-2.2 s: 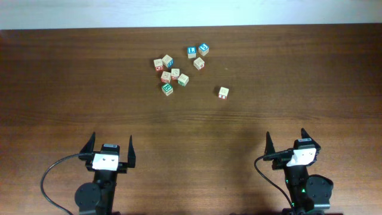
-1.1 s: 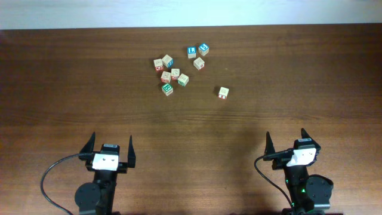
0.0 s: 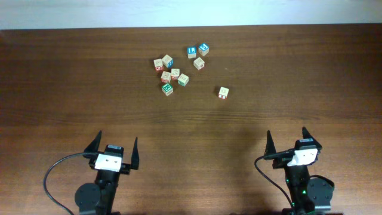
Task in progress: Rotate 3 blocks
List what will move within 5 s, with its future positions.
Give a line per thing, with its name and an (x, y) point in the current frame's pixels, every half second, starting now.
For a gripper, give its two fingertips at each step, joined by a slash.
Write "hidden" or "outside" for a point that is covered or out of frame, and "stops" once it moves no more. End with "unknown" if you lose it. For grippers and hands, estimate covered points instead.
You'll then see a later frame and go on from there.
wooden block with red side: (223, 93) (223, 93) (223, 93) (223, 93) (223, 93) hidden (219, 123) (217, 128) stops
robot's left gripper: (103, 133)/(135, 139) (107, 118)/(139, 128) (117, 87)/(143, 89) (129, 77)/(154, 78) (118, 76)/(145, 74) (118, 77)/(144, 75) (118, 77)/(144, 75) (118, 77)/(144, 75) (106, 80)/(133, 73) stops
robot's right gripper: (269, 132)/(301, 128) (264, 123)/(295, 113) (255, 94)/(281, 91) (214, 80)/(233, 84) (216, 86)/(229, 89) (220, 94)/(226, 95) (212, 123)/(220, 123) (200, 106)/(215, 105) (175, 83)/(190, 81) (179, 73)/(189, 76) (184, 86)/(191, 88)

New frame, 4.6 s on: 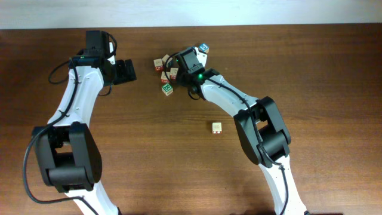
wooden block with green side: hidden (192, 116) (198, 124) (204, 132) (206, 136) (207, 135) (210, 132) (213, 130) (214, 130) hidden hidden
robot's right gripper: (180, 73)/(189, 76) (183, 96)/(191, 97) (194, 124)/(202, 123) (194, 113)/(209, 112) (196, 137)/(204, 135) (203, 149)/(204, 148) (206, 140)/(206, 140) (207, 131)/(207, 131) (218, 125)/(219, 125) (215, 139)/(215, 139) (215, 138)/(215, 138)

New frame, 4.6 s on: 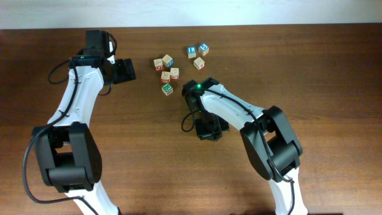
wooden block with red side: hidden hidden hidden (221, 125) (212, 127) (212, 127) hidden hidden hidden hidden (212, 127)
wooden block with green side: hidden hidden hidden (212, 127) (203, 127) (203, 127) hidden hidden hidden hidden (203, 127)
robot's right gripper: (215, 139)/(215, 139) (214, 136)/(214, 136) (235, 110)/(235, 110) (226, 125)/(226, 125) (217, 130)/(218, 130) (208, 124)/(208, 124) (201, 140)/(202, 140) (202, 136)/(202, 136) (202, 134)/(202, 134) (202, 133)/(202, 133) (179, 103)/(189, 103)

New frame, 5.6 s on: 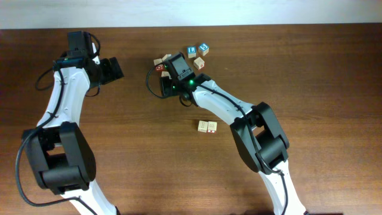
green-topped letter block: hidden hidden (175, 117) (183, 126) (186, 128) (188, 128) (188, 128) (193, 129) hidden hidden hidden
robot's left gripper: (94, 82)/(119, 71) (94, 82)/(119, 71) (94, 83)/(119, 72) (96, 83)/(121, 72) (95, 66)/(119, 59) (137, 79)/(152, 77) (167, 117)/(171, 117) (183, 130)/(187, 130) (186, 127)/(187, 127) (190, 140)/(190, 140) (191, 133)/(191, 133)
robot's right gripper: (160, 85)/(173, 82) (162, 87)/(168, 85) (172, 113)/(177, 114) (181, 119)/(193, 119) (179, 77)/(196, 75) (262, 126)/(280, 127) (231, 121)/(242, 125) (226, 127)/(236, 131) stops

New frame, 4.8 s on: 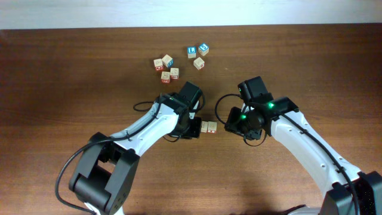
wooden block with red side: (212, 127) (212, 127) (212, 127) (212, 127) (212, 127) (212, 127) (212, 127) (211, 127) (209, 126) (206, 126) (202, 126)
wooden block with green side: (203, 127) (203, 127) (203, 127) (203, 127) (203, 127) (203, 127) (203, 127) (202, 126) (201, 126) (197, 126) (193, 126)
green-topped letter block: hidden hidden hidden hidden hidden hidden (193, 125) (192, 125) (192, 125) (188, 126) (184, 126)
robot's left gripper: (191, 134)/(191, 134) (192, 132)/(192, 132) (190, 134)/(190, 134) (191, 139)/(191, 139) (192, 132)/(192, 132) (193, 130)/(193, 130) (164, 111)/(164, 111) (170, 117)/(170, 117) (170, 117)/(170, 117) (172, 118)/(172, 118) (175, 125)/(175, 125)
robot's right gripper: (226, 127)/(237, 131) (226, 127)/(237, 131) (226, 127)/(237, 131) (226, 127)/(237, 131) (226, 127)/(237, 131) (226, 127)/(237, 130) (230, 126)/(230, 126) (223, 124)/(223, 124) (215, 124)/(215, 124) (207, 123)/(208, 123) (206, 123)/(208, 124)

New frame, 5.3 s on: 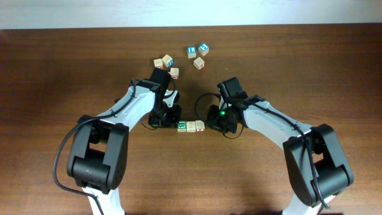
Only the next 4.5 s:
robot's left gripper: (176, 126)/(176, 126) (172, 110)/(172, 110) (180, 107)/(180, 107) (180, 116)/(180, 116) (180, 118)/(180, 118) (182, 114)/(182, 114) (173, 119)/(173, 119) (175, 122)/(175, 122) (177, 121)/(177, 121) (171, 122)/(171, 122)
robot's right gripper: (206, 124)/(210, 125) (210, 117)/(220, 120) (213, 115)/(223, 118) (213, 115)/(223, 119) (213, 115)/(223, 119) (213, 115)/(223, 118) (213, 115)/(224, 119) (212, 115)/(224, 119) (212, 115)/(224, 119) (213, 119)/(213, 119)

